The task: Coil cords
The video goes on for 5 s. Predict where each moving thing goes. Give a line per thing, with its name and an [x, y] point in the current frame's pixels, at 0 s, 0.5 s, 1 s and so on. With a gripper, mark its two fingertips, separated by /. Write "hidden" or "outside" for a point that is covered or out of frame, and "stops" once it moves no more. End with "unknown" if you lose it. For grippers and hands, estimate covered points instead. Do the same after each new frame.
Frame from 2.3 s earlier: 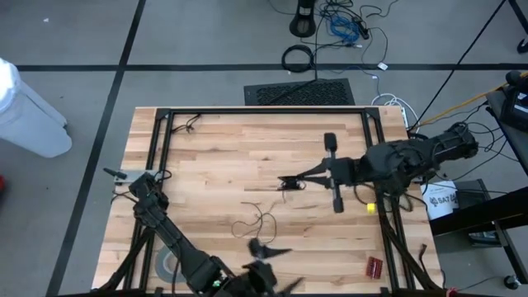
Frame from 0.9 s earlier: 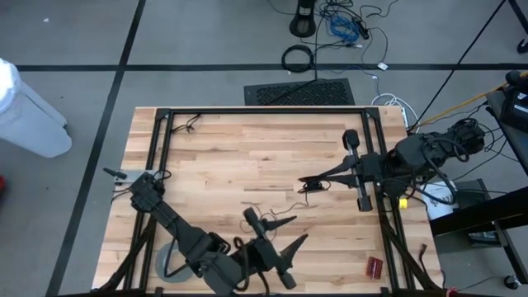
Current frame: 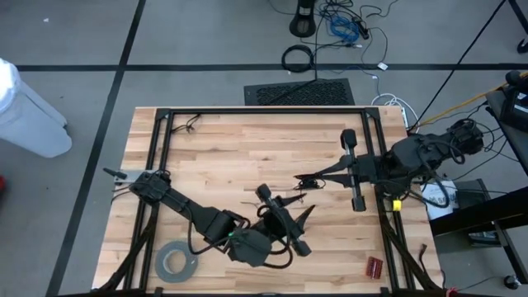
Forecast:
black wire spool: [309, 182] [284, 196] [255, 210] [273, 221] [280, 241] [274, 226] [268, 212] [266, 205] [271, 209] [275, 214] [284, 219]
thin dark cord: [268, 218] [263, 220] [257, 222] [252, 225] [249, 232] [254, 230] [259, 228] [262, 228] [262, 231] [261, 235] [265, 238]
robot's left gripper: [306, 194]/[314, 205] [295, 208]/[295, 208] [279, 201]/[279, 201] [238, 224]/[238, 224] [227, 240]/[227, 240] [250, 226]/[250, 226] [272, 208]/[272, 208] [299, 238]/[299, 238] [292, 245]/[293, 249] [293, 254]/[296, 279] [285, 266]/[288, 293]
robot's right gripper: [315, 177]/[315, 177] [294, 186]/[294, 186] [266, 204]/[266, 204] [279, 215]/[279, 215] [285, 231]/[285, 231] [279, 231]/[279, 231] [274, 206]/[274, 206] [275, 197]/[275, 197] [277, 209]/[277, 209] [281, 210]/[281, 210] [291, 211]/[291, 211]

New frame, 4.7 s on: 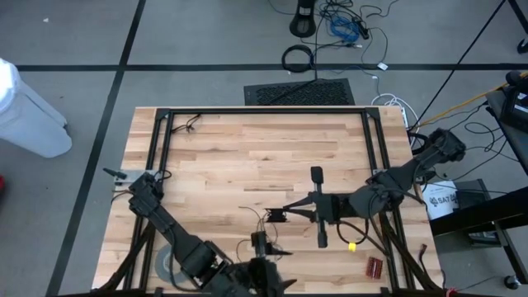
black wire spool: [276, 215] [288, 223] [294, 236] [297, 235] [299, 237] [298, 237] [300, 240] [300, 242] [301, 243] [301, 242] [283, 254]
robot's left gripper: [292, 253]/[296, 279] [278, 276]/outside [280, 263]/[286, 286] [290, 246]/[296, 260] [288, 242]/[292, 253] [276, 242]/[281, 252] [289, 240]/[294, 250] [292, 244]/[296, 256] [298, 252]/[299, 254] [296, 247]/[297, 248] [277, 257]/[278, 258]
robot's right gripper: [283, 209]/[283, 209] [294, 216]/[294, 216] [299, 228]/[299, 228] [303, 228]/[303, 228] [303, 228]/[303, 228] [303, 229]/[303, 229] [303, 229]/[303, 229] [304, 233]/[304, 233] [305, 234]/[305, 234] [304, 233]/[304, 233] [318, 239]/[316, 233]

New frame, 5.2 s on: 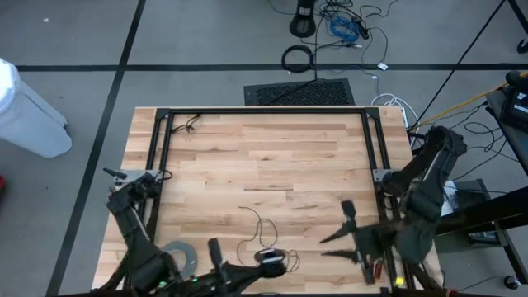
black wire spool: [271, 263] [248, 289] hidden hidden hidden hidden hidden hidden hidden hidden hidden
robot's left gripper: [264, 271]/[264, 271] outside outside outside outside outside outside outside outside outside outside
robot's right gripper: [322, 251]/[320, 242] outside/[275, 285] outside/[262, 294] outside outside outside outside outside outside outside outside

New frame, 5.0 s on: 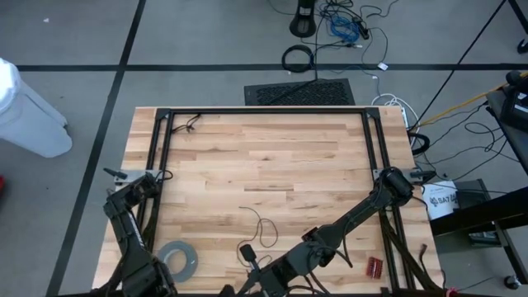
black wire spool: hidden hidden [245, 294] [242, 291] [242, 286] stops
robot's left gripper: outside outside outside outside [235, 291]/[235, 291] [235, 287]/[235, 287] [232, 291]/[232, 291] stops
robot's right gripper: outside [229, 292]/[229, 292] [238, 293]/[238, 293] [252, 288]/[252, 288] [264, 295]/[264, 295] [274, 290]/[272, 285] outside [281, 294]/[279, 281] outside/[281, 289] [274, 290]/[271, 276] [275, 294]/[273, 284]

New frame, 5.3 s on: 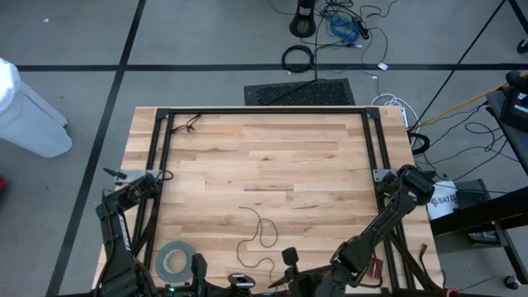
black wire spool: [242, 285] hidden hidden hidden hidden [260, 291] [253, 286] [250, 280] [254, 274] [259, 270] [266, 265]
robot's left gripper: [232, 293]/[232, 294] outside outside outside outside outside outside [241, 284]/[241, 284] [244, 292]/[244, 292] [246, 285]/[246, 285] [259, 270]/[259, 270]
robot's right gripper: [271, 294]/[270, 288] [265, 284]/[265, 284] [250, 271]/[250, 271] [243, 280]/[243, 280] [245, 285]/[245, 285] [252, 291]/[252, 291] [265, 290]/[265, 290] [268, 290]/[268, 290] [273, 284]/[272, 282] [298, 273]/[295, 266] [289, 270]/[287, 263]

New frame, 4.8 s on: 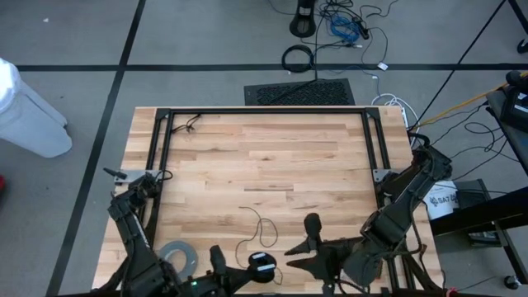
black wire spool: [262, 267] [272, 261] [277, 257] [276, 257] [284, 237] [315, 215] [343, 196] [353, 187] [357, 185] [355, 185] [338, 181]
thin dark cord: [260, 245] [262, 244] [263, 243] [263, 243] [264, 239] [276, 233] [291, 228] [297, 227] [299, 226] [299, 226] [293, 225]
robot's left gripper: [253, 274]/[253, 274] [268, 264]/[268, 264] [271, 264]/[271, 264] [271, 263]/[271, 265] [256, 258]/[258, 269] [212, 266]/[220, 284] [316, 259]/[315, 276] [324, 204]/[326, 215] [328, 213]/[330, 223] [280, 185]/[283, 195] [264, 172]/[266, 183]
robot's right gripper: [289, 263]/[287, 256] [288, 259]/[288, 252] [286, 256]/[286, 248] [282, 253]/[282, 252] [287, 240]/[287, 240] [317, 213]/[317, 213] [354, 184]/[354, 184] [360, 183]/[360, 183] [364, 180]/[364, 180] [362, 180]/[362, 180] [348, 176]/[348, 176]

